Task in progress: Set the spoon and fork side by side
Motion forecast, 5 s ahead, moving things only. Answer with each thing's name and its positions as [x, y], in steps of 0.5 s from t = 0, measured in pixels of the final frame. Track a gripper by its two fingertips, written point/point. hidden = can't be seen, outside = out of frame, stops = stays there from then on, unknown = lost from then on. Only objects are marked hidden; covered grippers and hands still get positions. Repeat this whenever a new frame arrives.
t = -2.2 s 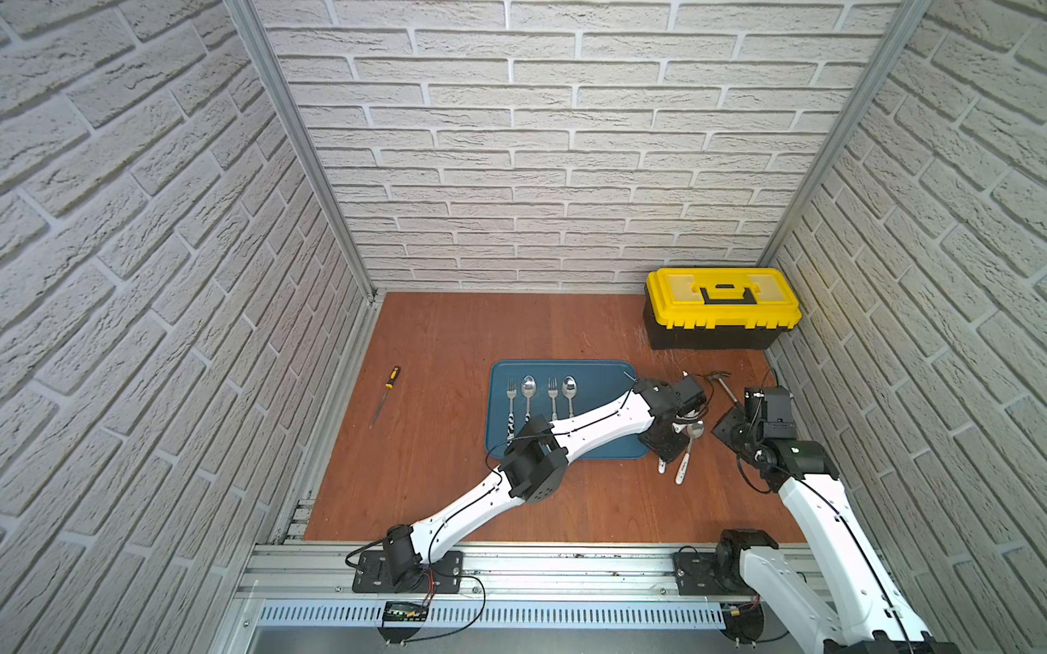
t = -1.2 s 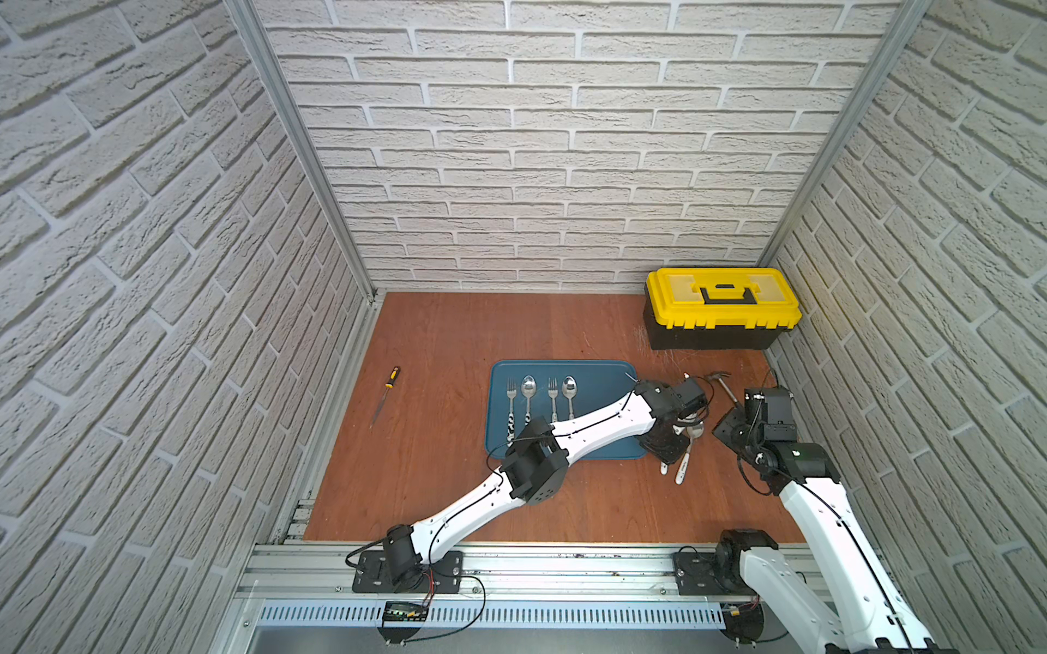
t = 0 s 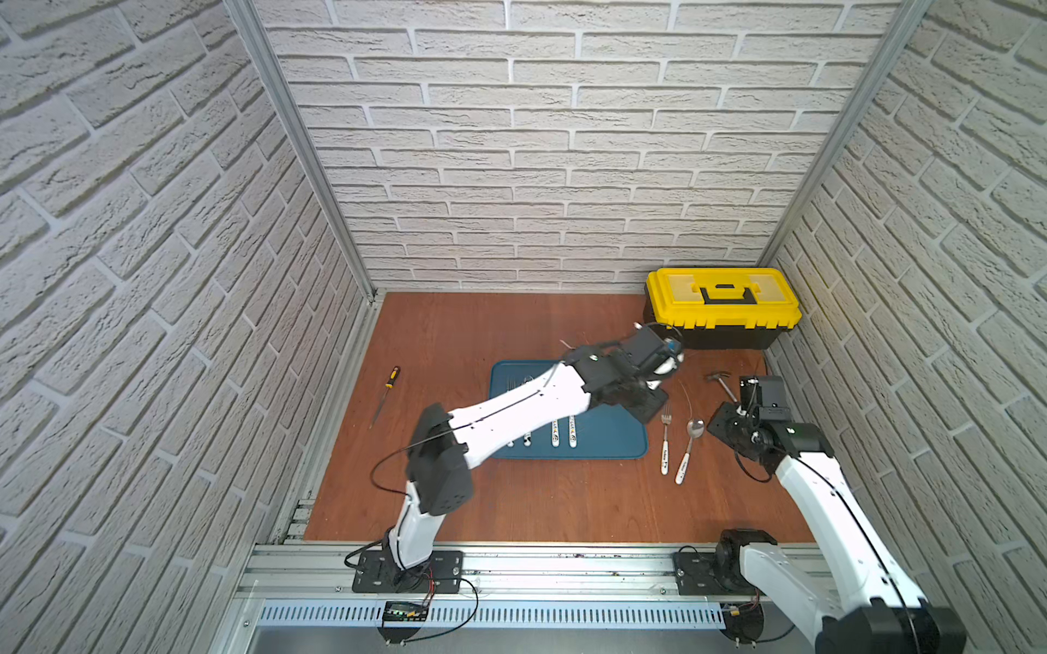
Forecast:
white-handled fork: [664, 445] [664, 445] [664, 445] [664, 445] [667, 445] [667, 441] [657, 429] [635, 416] [612, 411] [596, 409] [595, 412]
robot's left gripper: [642, 392]/[659, 405] [543, 388]/[563, 398] [531, 393]/[550, 402] [535, 394]/[554, 403] [537, 395]/[556, 403] [539, 396]/[558, 404] [539, 395]/[558, 403] [536, 394]/[555, 403] stops
robot's right gripper: [711, 421]/[726, 432] [664, 433]/[679, 438] [658, 448]/[672, 451] [658, 461]/[670, 464] [663, 464]/[669, 465] [663, 460]/[668, 462] [651, 444]/[656, 445] [621, 428]/[626, 429] [602, 435]/[607, 435] [593, 432]/[598, 432] [593, 432]/[598, 433]

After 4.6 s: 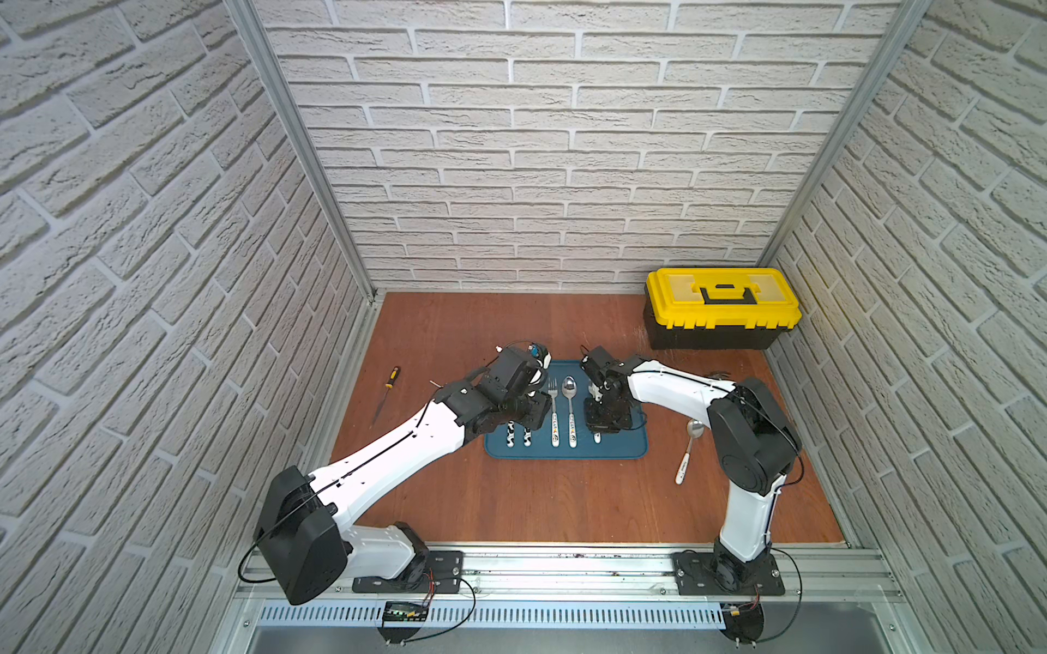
white-handled spoon: [689, 451] [689, 451] [689, 451] [689, 451] [689, 451] [689, 451] [689, 451] [685, 442] [676, 430] [632, 411] [614, 408]
robot's right gripper: [593, 432]/[598, 433] [593, 432]/[598, 433] [592, 433]/[599, 433] [593, 428]/[608, 430] [665, 419]/[683, 425] [681, 473]/[700, 481] [673, 474]/[688, 480] [674, 474]/[680, 477] [666, 450]/[672, 453] [623, 434]/[629, 434] [610, 436]/[616, 436]

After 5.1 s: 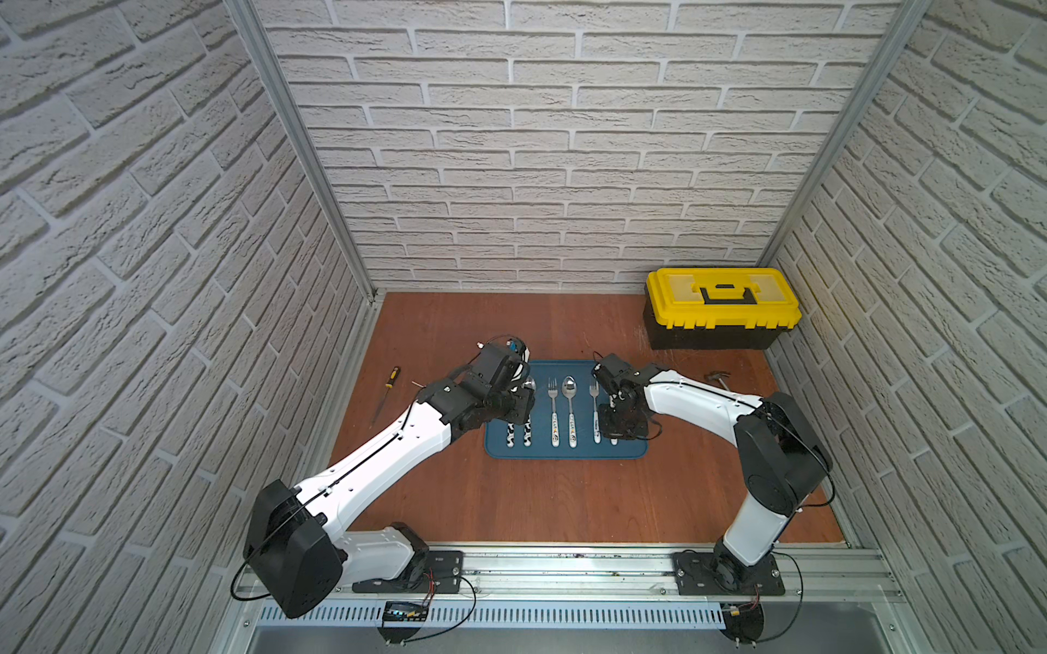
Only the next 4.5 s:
robot's left gripper: [512, 396]/[532, 401] [512, 396]/[532, 402] [512, 398]/[532, 403] [511, 399]/[532, 404] [510, 399]/[531, 406] [437, 340]/[487, 342] [370, 373]/[413, 364] [395, 388]/[433, 385] [408, 382]/[445, 383] [413, 376]/[450, 379]
robot's right gripper: [610, 436]/[616, 437] [607, 436]/[613, 437] [606, 436]/[613, 437] [604, 436]/[613, 437] [608, 440]/[622, 442] [648, 347]/[696, 351] [677, 355]/[719, 352] [656, 394]/[692, 388] [659, 379]/[695, 375] [659, 379]/[696, 375]

